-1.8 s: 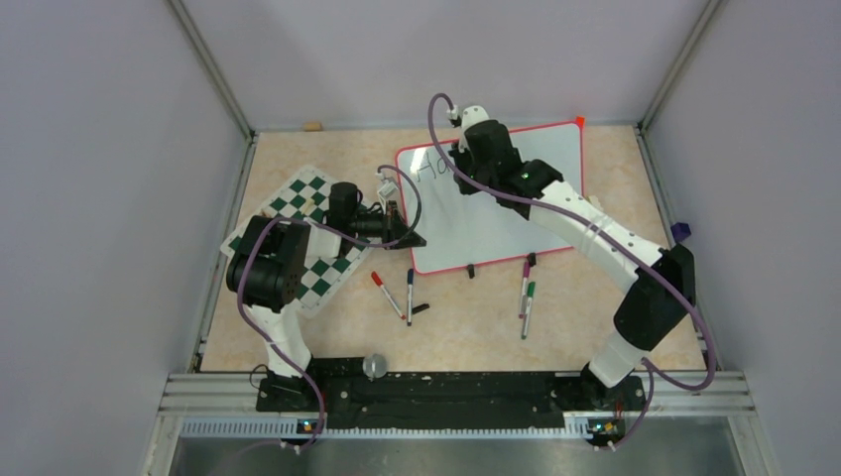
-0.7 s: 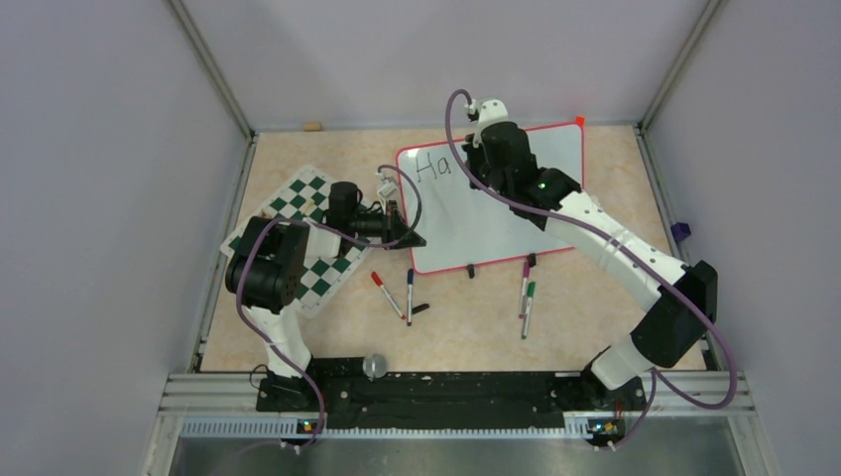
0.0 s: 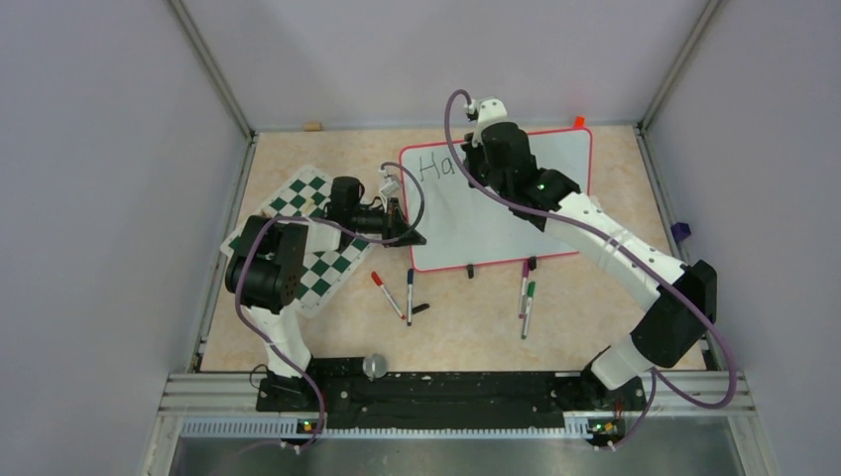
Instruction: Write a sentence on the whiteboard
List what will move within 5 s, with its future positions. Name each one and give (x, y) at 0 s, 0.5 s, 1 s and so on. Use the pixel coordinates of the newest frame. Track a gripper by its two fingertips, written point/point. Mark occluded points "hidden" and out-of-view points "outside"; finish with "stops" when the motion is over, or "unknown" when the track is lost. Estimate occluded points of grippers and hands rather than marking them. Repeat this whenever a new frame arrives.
robot's right gripper: (467, 162)/(470, 161) (466, 167)/(469, 166) (465, 166)/(468, 166) (469, 186)/(472, 185) (467, 183)/(470, 182) (465, 162)/(467, 162) (465, 167)/(467, 166) (470, 164)/(472, 163) (473, 172)/(476, 171) (465, 175)/(468, 174) (474, 165)/(477, 164)

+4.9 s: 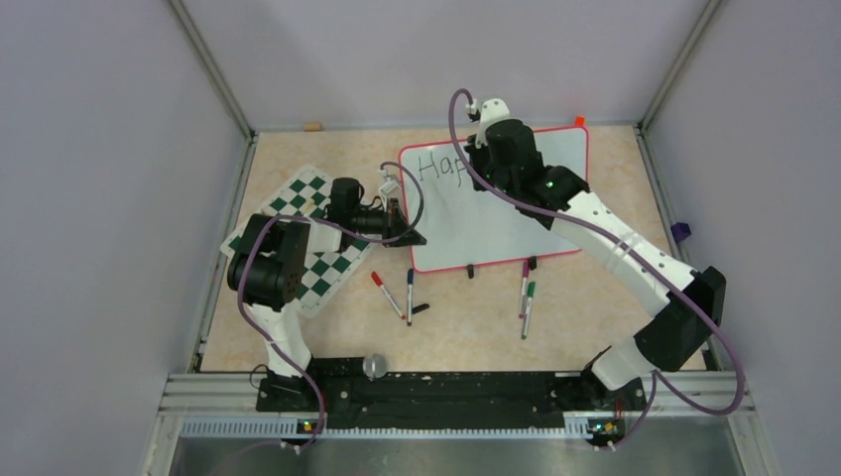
robot's right gripper: (471, 166)/(474, 166) (476, 162)/(478, 162) (475, 164)/(477, 163) (477, 172)/(479, 172) (480, 188)/(482, 187) (475, 168)/(478, 168) (473, 166)/(476, 166) (475, 165)/(477, 164) (479, 162)/(482, 162) (480, 167)/(482, 166) (476, 170)/(478, 169)

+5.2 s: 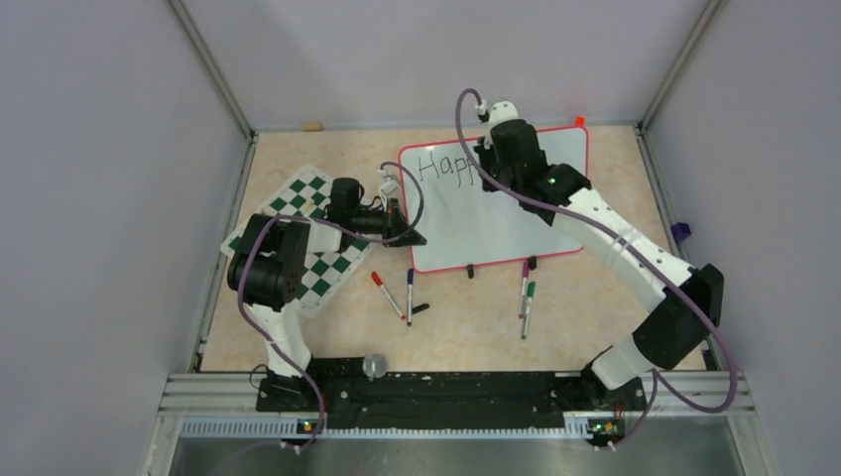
black marker: (481, 158) (502, 153) (498, 150) (493, 148) (493, 148) (494, 148) (497, 148) (497, 153) (494, 155) stops
robot's right gripper: (483, 169)/(485, 169) (499, 162)/(502, 161) (495, 159)/(498, 158) (491, 158)/(493, 158) (490, 159)/(493, 158) (489, 160)/(492, 159) (494, 153)/(497, 152) (492, 165)/(495, 164) (490, 167)/(492, 167) (490, 170)/(492, 170) (490, 175)/(493, 174)

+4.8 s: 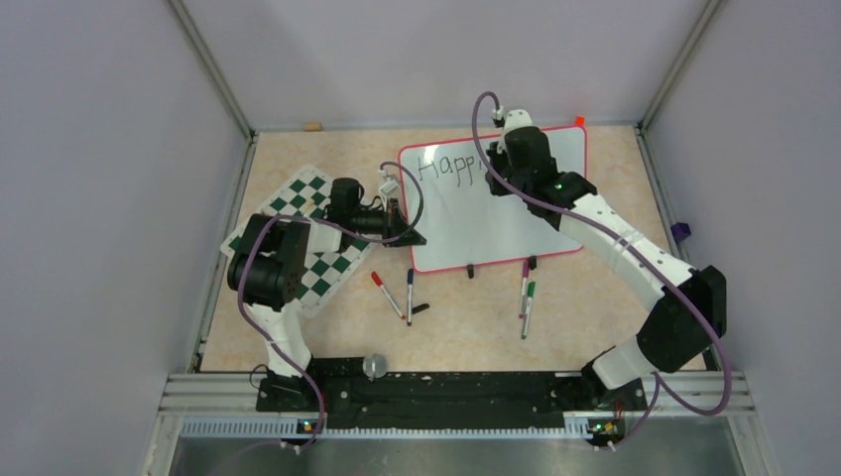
black marker: (494, 162) (498, 158) (501, 156) (501, 160) (502, 162) (503, 158) (503, 154) (503, 153) (503, 158) (509, 158) (511, 156)
robot's right gripper: (490, 175)/(492, 175) (491, 170)/(494, 169) (497, 167)/(500, 166) (497, 166)/(500, 165) (500, 174)/(502, 174) (496, 164)/(499, 164) (498, 162)/(501, 162) (503, 161)/(505, 161) (502, 172)/(505, 171) (508, 172)/(511, 171) (511, 166)/(514, 165)

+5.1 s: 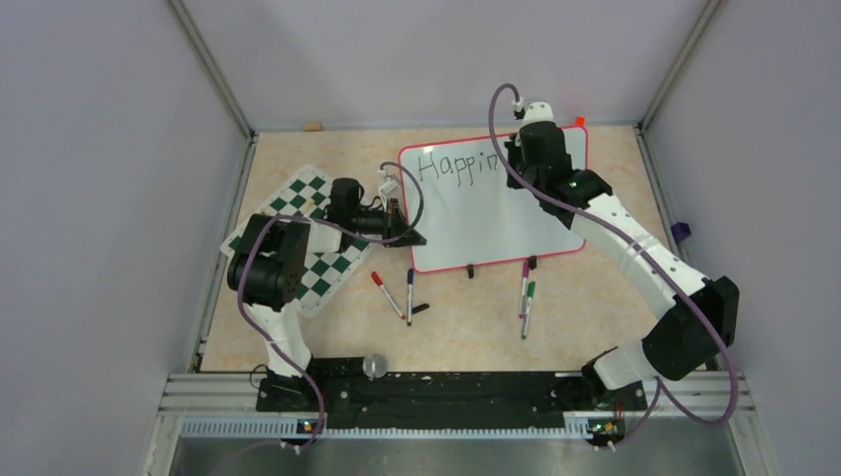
black marker: (511, 155) (516, 153) (515, 145) (513, 150) (521, 148) (530, 147) (535, 145) (534, 144) (534, 147) (535, 151) (531, 155)
robot's right gripper: (511, 166)/(514, 166) (518, 163)/(521, 163) (515, 155)/(517, 155) (509, 162)/(512, 162) (517, 174)/(520, 173) (523, 165)/(525, 165) (534, 156)/(537, 156) (529, 154)/(531, 154) (526, 160)/(528, 160) (534, 163)/(537, 163) (526, 169)/(529, 169)

